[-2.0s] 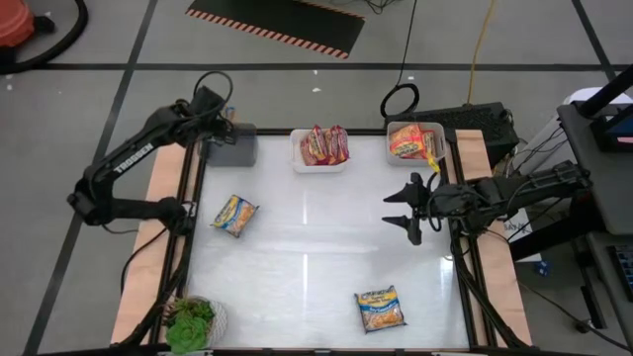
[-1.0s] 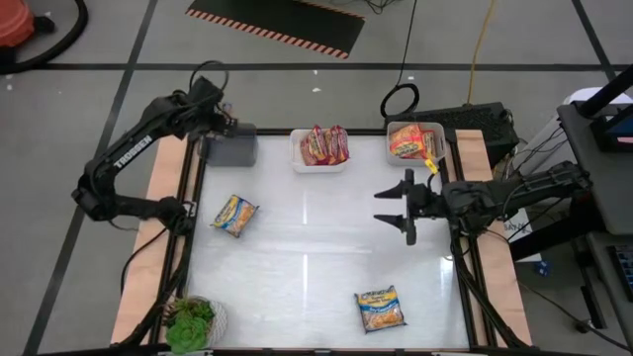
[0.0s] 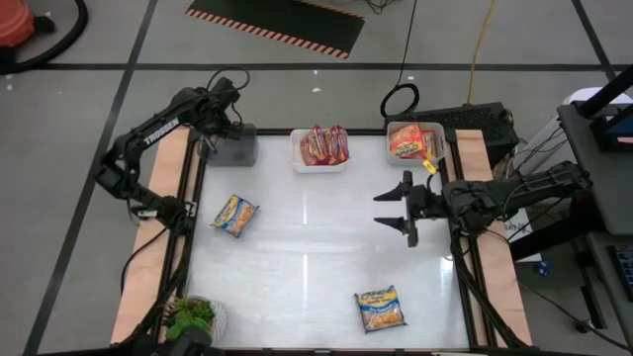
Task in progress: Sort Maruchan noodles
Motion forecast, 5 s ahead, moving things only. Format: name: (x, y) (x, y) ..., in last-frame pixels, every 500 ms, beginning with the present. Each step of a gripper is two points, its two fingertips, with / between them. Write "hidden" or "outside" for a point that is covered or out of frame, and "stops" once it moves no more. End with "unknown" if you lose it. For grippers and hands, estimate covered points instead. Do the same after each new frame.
robot's left gripper: (212, 130)/(219, 132) (212, 131)/(219, 133) (213, 132)/(221, 134) (211, 143)/(219, 145) (210, 143)/(218, 144) (208, 142)/(220, 144) (207, 136)/(219, 139) (202, 128)/(215, 132) (213, 168)/(224, 175) (224, 209)/(229, 220) (230, 223)/(232, 235)
robot's right gripper: (374, 219)/(374, 200) (375, 224)/(374, 206) (375, 224)/(374, 206) (375, 224)/(374, 206) (375, 224)/(374, 206) (376, 227)/(373, 209) stops

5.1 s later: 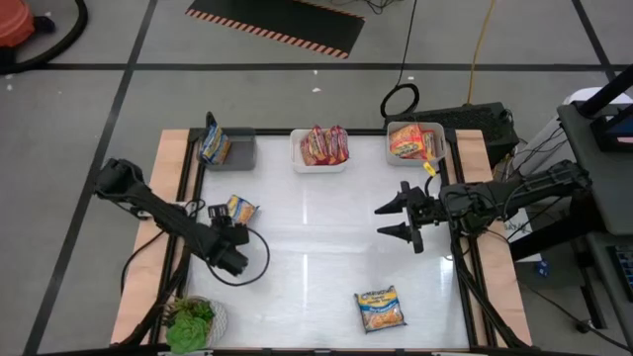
blue ramen packet: (234, 216) (235, 214) (235, 213) (251, 217) (282, 228) (297, 223) (313, 218) (322, 216) (328, 217) (333, 219) (334, 221)
robot's left gripper: (230, 223)/(231, 235) (228, 225)/(229, 237) (230, 226)/(230, 234) (251, 229)/(251, 229) (276, 222)/(276, 222) (299, 219)/(299, 219) (306, 213)/(306, 213) (315, 213)/(315, 214) (319, 213)/(319, 213) (327, 218)/(327, 219) (327, 220)/(328, 220)
robot's right gripper: (377, 231)/(375, 214) (377, 231)/(375, 214) (377, 231)/(375, 214) (375, 225)/(375, 208) (374, 226)/(373, 209) (350, 243)/(348, 225) (335, 236)/(337, 218) (331, 231)/(336, 215) (332, 227)/(338, 211) (333, 225)/(338, 211) (334, 222)/(337, 214)

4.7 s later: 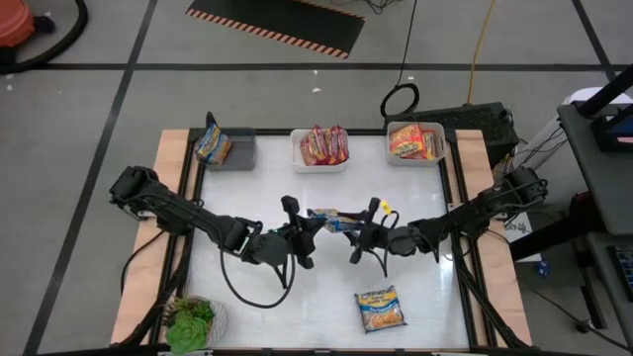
blue ramen packet: (334, 221) (334, 221) (336, 220) (340, 223) (341, 239) (334, 265) (322, 287) (316, 298) (318, 301) (318, 300) (318, 292)
robot's left gripper: (327, 218)/(327, 219) (328, 220)/(328, 220) (327, 214)/(331, 227) (301, 204)/(313, 221) (283, 209)/(294, 226) (297, 241)/(299, 256) (290, 251)/(295, 260) (289, 261)/(295, 271) (305, 275)/(310, 284) (308, 282)/(312, 290) (312, 291)/(318, 299)
robot's right gripper: (334, 223)/(337, 213) (334, 222)/(337, 214) (337, 221)/(339, 213) (343, 218)/(346, 210) (347, 230)/(350, 223) (348, 251)/(350, 246) (325, 269)/(326, 268) (321, 282)/(323, 282) (321, 283)/(323, 282) (322, 283)/(323, 282) (322, 277)/(323, 277)

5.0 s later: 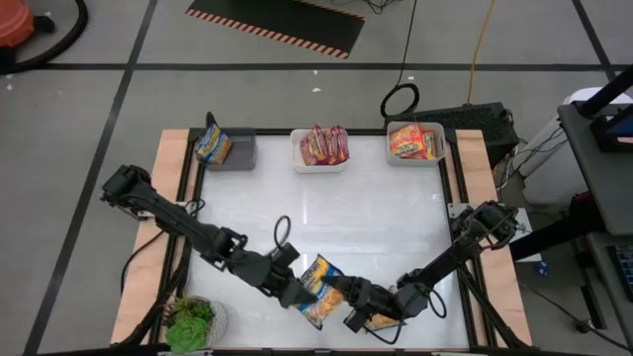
blue ramen packet: (318, 292) (319, 292) (322, 290) (329, 268) (327, 247) (294, 202) (261, 156) (251, 151) (241, 146) (231, 140) (226, 148)
robot's left gripper: (312, 291)/(318, 299) (319, 301)/(323, 305) (321, 297)/(323, 302) (326, 278)/(328, 282) (325, 256)/(327, 261) (317, 218)/(319, 223) (264, 169)/(271, 172) (229, 144)/(237, 146) (223, 143)/(232, 145) (219, 144)/(227, 146) (213, 153)/(220, 157)
robot's right gripper: (322, 277)/(323, 277) (322, 277)/(323, 276) (322, 274)/(324, 273) (325, 275)/(329, 274) (334, 277)/(341, 273) (339, 267)/(346, 262) (338, 260)/(346, 250) (332, 254)/(339, 244) (334, 251)/(340, 241) (336, 254)/(342, 245) (336, 256)/(343, 248)

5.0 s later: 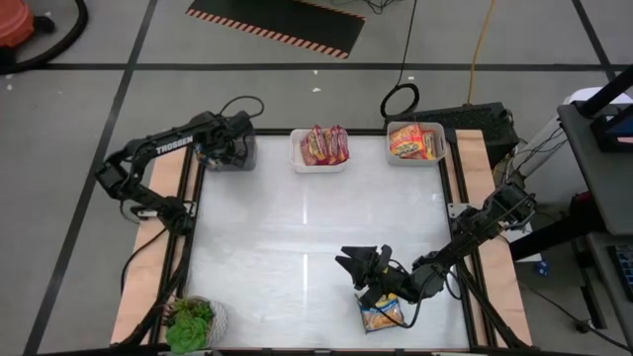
robot's left gripper: (213, 153)/(220, 157) (212, 143)/(225, 147) (206, 141)/(220, 145) (202, 133)/(216, 136) (264, 186)/(270, 198) (291, 237)/(294, 254) (284, 263)/(284, 281) (276, 271)/(275, 291) (278, 266)/(278, 286) (284, 252)/(286, 271) (292, 242)/(294, 260)
robot's right gripper: (336, 256)/(343, 248) (336, 255)/(342, 246) (336, 255)/(342, 246) (336, 255)/(343, 244) (338, 264)/(347, 247) (343, 306)/(346, 281) (358, 344)/(357, 318) outside/(375, 352) (408, 354)/(410, 338) (411, 327)/(413, 312) (400, 308)/(403, 294)

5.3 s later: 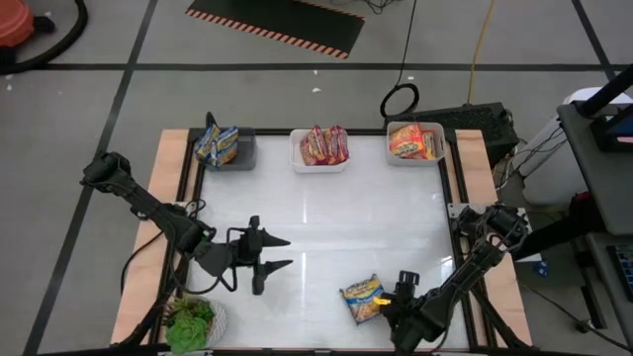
blue ramen packet: (366, 299) (351, 291) (351, 291) (351, 291) (348, 290) (346, 279) (346, 260) (349, 245) (360, 244) stops
robot's left gripper: (291, 243)/(293, 261) (289, 244)/(291, 261) (289, 243)/(291, 261) (289, 243)/(292, 260) (289, 243)/(292, 260) (289, 240)/(292, 257) (291, 234)/(295, 250) (306, 242)/(310, 258) (313, 253)/(315, 270) (322, 244)/(327, 268) (332, 242)/(339, 270)
robot's right gripper: (392, 298)/(395, 284) (378, 281)/(381, 268) (380, 287)/(381, 272) (375, 293)/(375, 277) (369, 287)/(368, 281) (356, 263)/(356, 263) (352, 244)/(352, 244) (365, 224)/(365, 224) (375, 223)/(375, 223) stops

